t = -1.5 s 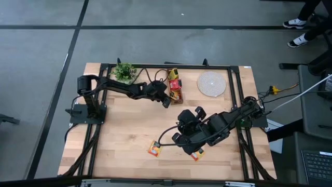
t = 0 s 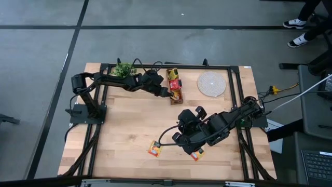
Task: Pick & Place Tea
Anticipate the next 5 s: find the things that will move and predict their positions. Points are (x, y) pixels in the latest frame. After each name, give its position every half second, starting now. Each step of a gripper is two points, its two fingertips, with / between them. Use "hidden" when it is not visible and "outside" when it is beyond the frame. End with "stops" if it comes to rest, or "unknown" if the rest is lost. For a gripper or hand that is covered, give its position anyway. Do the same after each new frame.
robot's left gripper: (169, 95)/(172, 96) (167, 95)/(170, 95) (168, 94)/(171, 94) (168, 96)/(171, 96) (169, 97)/(172, 97) (170, 95)/(173, 96) (170, 95)/(173, 96) (172, 97)/(175, 98) (172, 95)/(175, 95) (175, 94)/(178, 94) (177, 93)/(180, 94)

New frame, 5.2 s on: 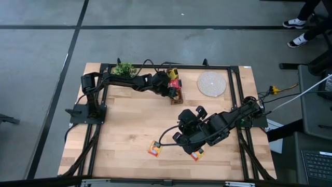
robot's right gripper: (178, 122)/(181, 119) (178, 122)/(181, 119) (179, 121)/(182, 119) (179, 121)/(182, 119) (179, 121)/(182, 118) (179, 121)/(182, 118) (179, 121)/(182, 118) (179, 121)/(182, 118) (181, 120)/(183, 117) (186, 114)/(188, 111) (187, 114)/(189, 111)

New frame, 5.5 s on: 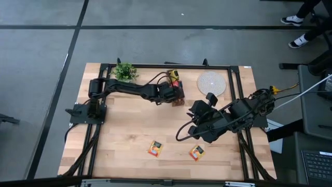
robot's left gripper: (175, 97)/(175, 97) (176, 99)/(177, 99) (175, 101)/(178, 100) (175, 96)/(179, 96) (168, 96)/(171, 96) (169, 96)/(169, 96) (174, 98)/(174, 98) (179, 96)/(179, 96) (183, 95)/(183, 95) (184, 89)/(184, 89) (166, 95)/(168, 97)

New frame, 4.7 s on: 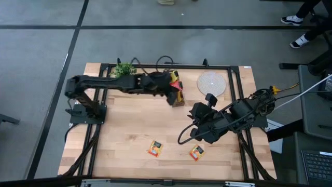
yellow and orange tea packet: (197, 153) (197, 153) hidden hidden hidden hidden hidden hidden hidden hidden (170, 128)
robot's left gripper: (179, 89)/(179, 89) (161, 99)/(164, 104) (154, 111)/(155, 122) (153, 114)/(154, 125) (153, 114)/(154, 125) (154, 110)/(155, 122) (154, 110)/(155, 121) (153, 111)/(155, 122) (161, 113)/(162, 123) (163, 114)/(166, 122) (165, 112)/(168, 120)
robot's right gripper: (188, 115)/(190, 112) (189, 126)/(191, 121) (190, 150)/(198, 143) (197, 155)/(205, 149) (197, 154)/(205, 149) (199, 155)/(207, 150) (201, 155)/(204, 153) (200, 152)/(200, 152) (191, 139)/(191, 139) (180, 128)/(180, 128) (175, 125)/(175, 125)

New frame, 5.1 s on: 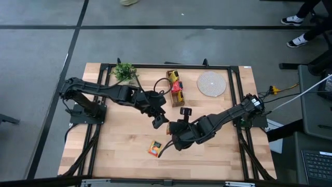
yellow and orange tea packet: (170, 128) (168, 126) (168, 126) (168, 125) (168, 124) (169, 120) (173, 106) (175, 98) (175, 94) (166, 92) (155, 96)
robot's left gripper: (165, 113)/(168, 120) (168, 115)/(171, 122) (168, 116)/(171, 124) (170, 121)/(171, 123) (171, 121)/(171, 122) (170, 120)/(170, 121) (171, 104)/(171, 104) (177, 92)/(177, 92) (177, 94)/(177, 94) (166, 92)/(166, 93) (152, 96)/(152, 96)
robot's right gripper: (175, 125)/(175, 125) (174, 122)/(174, 122) (174, 121)/(174, 121) (174, 122)/(174, 121) (174, 123)/(174, 121) (186, 125)/(189, 117) (191, 132)/(195, 125) (192, 134)/(195, 128) (184, 133)/(188, 127) (173, 133)/(177, 127) (158, 130)/(162, 123)

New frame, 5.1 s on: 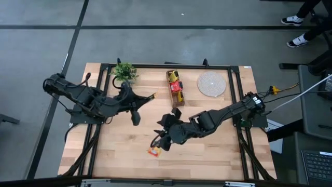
yellow and orange tea packet: (153, 97) (148, 101) (147, 97) (146, 98) (148, 100) (148, 99) (148, 100) (150, 103) (153, 106) (155, 108) (156, 109)
robot's left gripper: (150, 98)/(150, 98) (144, 102)/(144, 102) (144, 96)/(144, 96) (140, 99)/(140, 99) (144, 100)/(144, 100) (146, 96)/(146, 96) (141, 89)/(139, 93) (146, 93)/(143, 100) (148, 100)/(146, 107) (151, 102)/(150, 109) (156, 106)/(155, 113)
robot's right gripper: (155, 130)/(158, 123) (148, 123)/(151, 115) (151, 114)/(155, 106) (152, 107)/(155, 98) (150, 106)/(152, 98) (151, 103)/(151, 102) (153, 103)/(153, 102) (155, 106)/(155, 106) (159, 109)/(159, 109) (163, 111)/(163, 111) (163, 111)/(163, 111)

